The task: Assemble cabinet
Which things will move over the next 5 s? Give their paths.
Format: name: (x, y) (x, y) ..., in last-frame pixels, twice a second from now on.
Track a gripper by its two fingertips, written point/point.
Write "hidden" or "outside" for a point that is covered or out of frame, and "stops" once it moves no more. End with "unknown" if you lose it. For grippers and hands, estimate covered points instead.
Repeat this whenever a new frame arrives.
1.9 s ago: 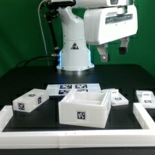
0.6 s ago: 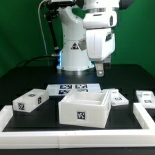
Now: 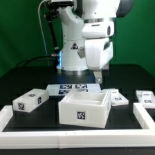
white cabinet body: (85, 108) (85, 108) (85, 108) (86, 107) (85, 107) (87, 109) (91, 112) (103, 114) (114, 116) (117, 117) (116, 117)
gripper: (100, 81)/(105, 75) (99, 96)/(104, 88) (99, 101)/(104, 93) (101, 99)/(102, 96) (101, 98)/(101, 97) (100, 98)/(100, 98) (102, 101)/(102, 101) (109, 103)/(108, 102) (123, 104)/(123, 104) (124, 105)/(124, 105) (124, 109)/(121, 100)

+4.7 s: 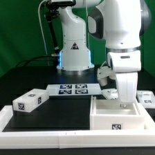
white cabinet door with handle: (147, 99) (147, 99) (147, 99) (147, 99) (147, 99) (147, 99) (147, 99) (147, 100) (146, 98) (137, 92) (123, 86)
gripper: (124, 106)/(123, 103) (119, 105)/(118, 95) (114, 86)/(118, 78) (133, 86)/(133, 80) (138, 89)/(137, 83) (146, 99)/(144, 90) (148, 100)/(147, 93) (147, 99)/(147, 97) (147, 98)/(147, 97) (138, 87)/(138, 86) (123, 84)/(123, 83)

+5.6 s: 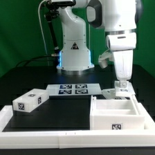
white cabinet body: (116, 117) (116, 117) (115, 117) (115, 117) (114, 117) (112, 116) stops
white cabinet door with handle: (124, 89) (124, 90) (124, 91) (124, 92) (124, 94) (123, 98) (123, 100) (123, 105) (123, 106) stops
gripper: (123, 87)/(123, 86) (122, 88)/(122, 87) (122, 88)/(122, 87) (123, 90)/(123, 89) (123, 91)/(123, 90) (123, 96)/(123, 96) (122, 97)/(122, 96) (122, 103)/(122, 102) (122, 105)/(122, 104) (121, 105)/(121, 101) (115, 95)/(118, 85)

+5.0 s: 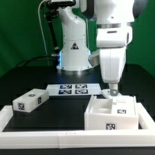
white cabinet door with handle: (115, 97) (115, 97) (115, 97) (115, 97) (115, 97) (115, 97) (115, 97) (115, 97) (111, 96) (105, 85) (104, 85)
gripper: (115, 95)/(118, 85) (110, 86)/(112, 79) (113, 85)/(110, 79) (117, 86)/(112, 80) (116, 88)/(107, 82) (116, 95)/(108, 87) (116, 99)/(110, 92) (112, 96)/(111, 95) (109, 96)/(108, 95) (102, 83)/(102, 82) (101, 82)/(101, 81)

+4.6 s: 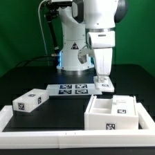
white cabinet door with handle: (104, 84) (104, 85) (108, 85) (107, 86) (105, 88) (104, 89) (105, 91) (103, 91) (102, 91) (100, 91) (100, 92)
gripper: (101, 82)/(101, 81) (101, 82)/(101, 82) (105, 83)/(105, 83) (104, 84)/(104, 84) (101, 85)/(102, 85) (102, 87)/(102, 86) (102, 88)/(102, 88) (102, 88)/(102, 88) (101, 90)/(101, 89) (97, 88)/(97, 88) (97, 89)/(97, 88)

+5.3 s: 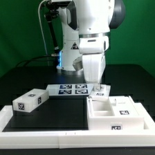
white cabinet body: (114, 118) (114, 118) (114, 118) (115, 118) (116, 118) (117, 118) stops
white cabinet door with handle: (123, 108) (123, 108) (123, 108) (123, 108) (124, 107) (126, 107) stops
white cabinet door with handle: (100, 93) (100, 93) (100, 95) (100, 96) (102, 100) (105, 104) (106, 107) stops
gripper: (98, 90)/(98, 90) (98, 91)/(98, 90) (96, 93)/(96, 92) (96, 94)/(95, 93) (97, 98)/(97, 97) (101, 104)/(100, 103) (101, 106)/(101, 105) (102, 104)/(101, 97) (93, 86)/(101, 83) (91, 86)/(100, 82) (80, 87)/(100, 84)

